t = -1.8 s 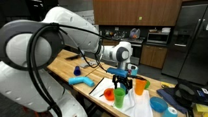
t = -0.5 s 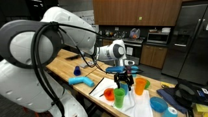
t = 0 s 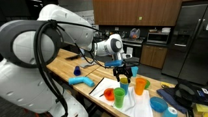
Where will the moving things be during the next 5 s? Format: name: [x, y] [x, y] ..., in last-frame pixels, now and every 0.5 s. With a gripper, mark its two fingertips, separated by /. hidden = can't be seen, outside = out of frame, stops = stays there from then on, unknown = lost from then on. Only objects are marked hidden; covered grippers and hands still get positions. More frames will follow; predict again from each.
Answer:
gripper: [129, 83]/[120, 82] [126, 77]/[116, 78] [123, 75]/[113, 77] [120, 73]/[111, 75] [120, 73]/[110, 75] [119, 74]/[110, 75] [114, 72]/[106, 72] [111, 73]/[104, 72] [111, 75]/[103, 73] [110, 80]/[102, 78] [104, 77]/[97, 74]

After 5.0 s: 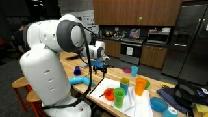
gripper: [104, 77]/[97, 74] [98, 74]/[91, 73] [97, 73]/[90, 72] [97, 73]/[90, 73] [97, 77]/[89, 76] [96, 79]/[89, 78] [94, 74]/[87, 75] [91, 73]/[84, 74] stops

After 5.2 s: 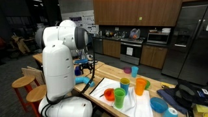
gripper: [91, 74]/[84, 74] [91, 74]/[84, 74] [91, 74]/[84, 74] [91, 74]/[84, 74] [92, 74]/[85, 75] [90, 74]/[84, 74] [88, 73]/[83, 74] [87, 73]/[83, 75] [87, 75]/[83, 77] [88, 76]/[84, 78] [89, 77]/[85, 79]

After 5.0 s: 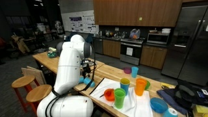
light blue plastic cup: [89, 82] [89, 82] [90, 84] [90, 80] [90, 76] [88, 74] [88, 78] [90, 80] [92, 80] [93, 79] [95, 78]
gripper: [89, 77]/[85, 79] [90, 78]/[86, 80] [89, 81]/[87, 82] [89, 80]/[88, 81] [90, 75]/[90, 75] [88, 73]/[88, 73] [88, 78]/[87, 77] [91, 80]/[90, 80] [92, 81]/[92, 80] [95, 80]/[94, 80] [96, 79]/[96, 78]

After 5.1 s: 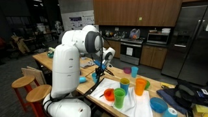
gripper: [96, 78]/[96, 78] [97, 78]/[96, 78] [97, 79]/[96, 77] [97, 79]/[96, 77] [98, 78]/[94, 75] [95, 70]/[89, 69] [94, 69]/[87, 69] [93, 70]/[86, 71] [89, 73]/[82, 76] [87, 70]/[80, 73] [87, 70]/[81, 73]

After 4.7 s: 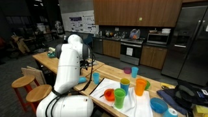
gripper: [87, 70]/[80, 73] [85, 70]/[80, 73] [77, 70]/[75, 73] [77, 71]/[75, 73] [77, 71]/[75, 73] [81, 68]/[79, 72] [85, 63]/[82, 68] [85, 63]/[82, 67] [83, 66]/[80, 70] [79, 66]/[76, 71] [74, 67]/[71, 72]

